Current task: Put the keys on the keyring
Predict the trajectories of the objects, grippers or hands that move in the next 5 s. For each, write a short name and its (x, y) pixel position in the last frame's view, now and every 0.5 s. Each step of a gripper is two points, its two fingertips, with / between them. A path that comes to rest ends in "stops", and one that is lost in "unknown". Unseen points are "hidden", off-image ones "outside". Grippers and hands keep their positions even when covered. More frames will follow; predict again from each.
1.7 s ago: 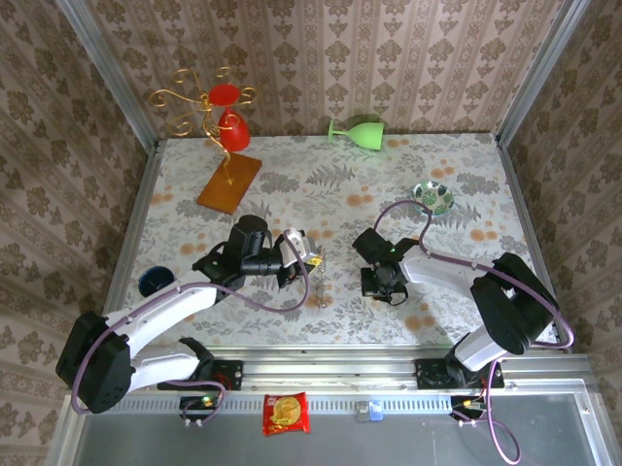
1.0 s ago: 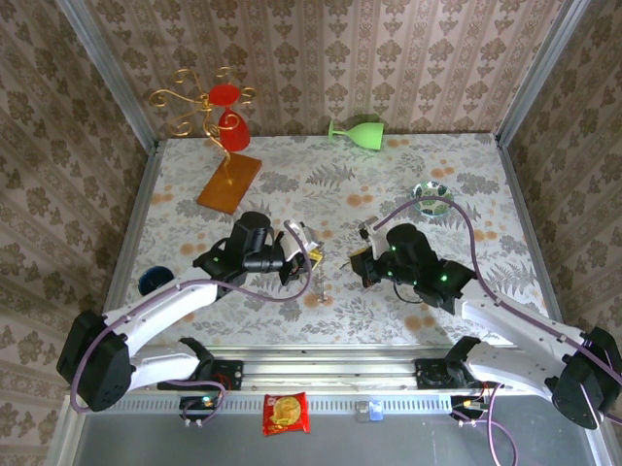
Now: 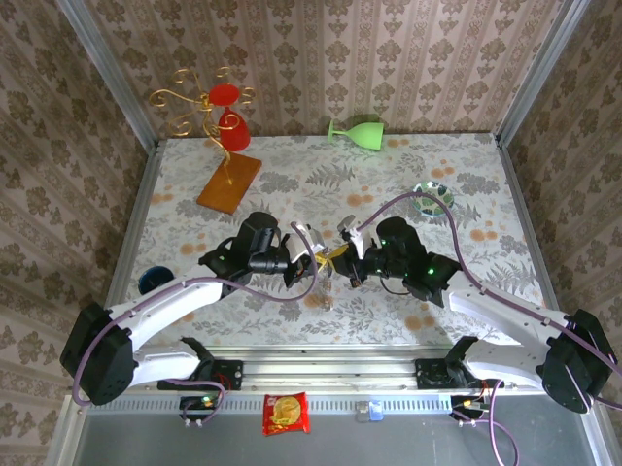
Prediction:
small key: (330, 258) (330, 257) (329, 259) (329, 262) (329, 265) (330, 267) (330, 270) (329, 272) (329, 272) (331, 274) (333, 277)
robot's right gripper: (329, 258)/(329, 258) (332, 254)/(332, 254) (332, 252)/(333, 252) (331, 255)/(335, 251) (336, 266)/(342, 254) (332, 273)/(334, 266) (332, 271)/(332, 270) (329, 272)/(329, 272) (331, 273)/(332, 268) (331, 272)/(332, 271) (333, 275)/(335, 267)

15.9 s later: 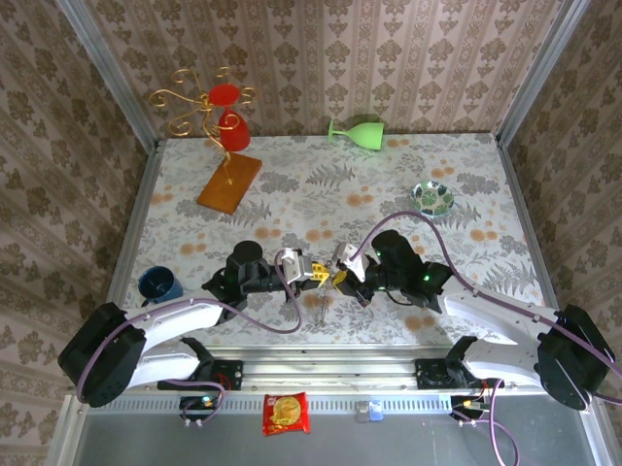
robot's right gripper: (333, 283)/(334, 282) (337, 283)/(341, 272) (334, 278)/(337, 271) (334, 277)/(334, 276) (334, 279)/(334, 279) (335, 283)/(336, 272) (334, 281)/(335, 272) (334, 277)/(334, 276) (332, 276)/(332, 276) (332, 279)/(332, 270) (335, 279)/(336, 267)

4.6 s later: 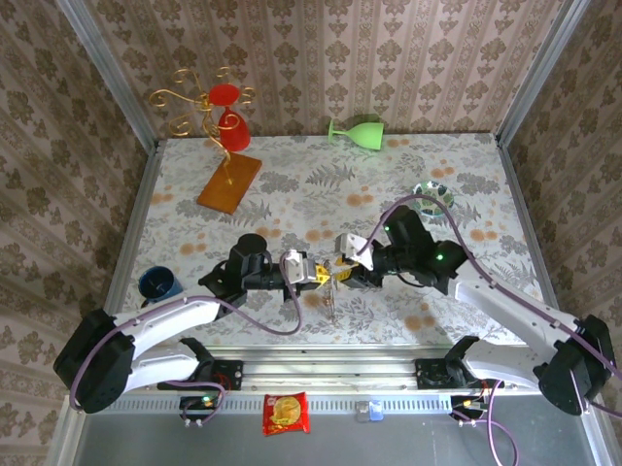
robot's right gripper: (336, 277)/(337, 265) (333, 276)/(334, 266) (332, 275)/(332, 274) (330, 277)/(330, 276) (333, 279)/(333, 269) (336, 278)/(336, 272) (336, 274)/(336, 273) (336, 279)/(337, 270) (335, 277)/(336, 268) (335, 273)/(335, 272) (334, 274)/(334, 273)

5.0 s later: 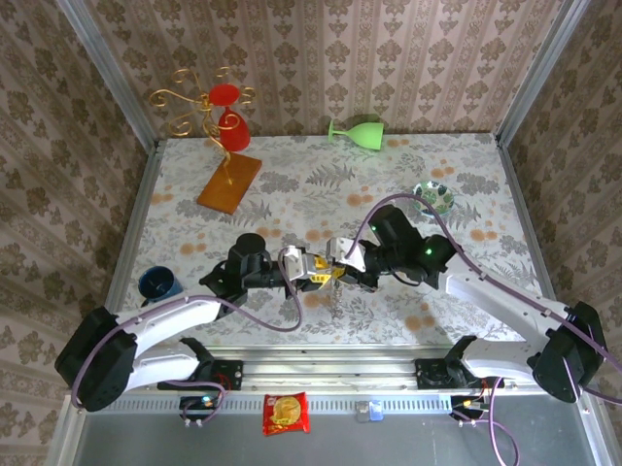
robot's left gripper: (329, 268)/(330, 276) (329, 279)/(329, 279) (329, 277)/(329, 277) (330, 274)/(330, 275) (327, 270)/(328, 279) (328, 275)/(328, 277) (328, 276)/(328, 276) (328, 274)/(328, 275) (328, 274)/(329, 274) (328, 271)/(328, 271) (331, 263)/(331, 263)
robot's right gripper: (334, 274)/(334, 273) (332, 280)/(332, 276) (335, 278)/(337, 268) (331, 273)/(331, 272) (333, 274)/(333, 274) (332, 278)/(332, 277) (339, 279)/(340, 269) (336, 278)/(337, 272) (333, 278)/(334, 275) (344, 280)/(347, 269) (346, 285)/(350, 273)

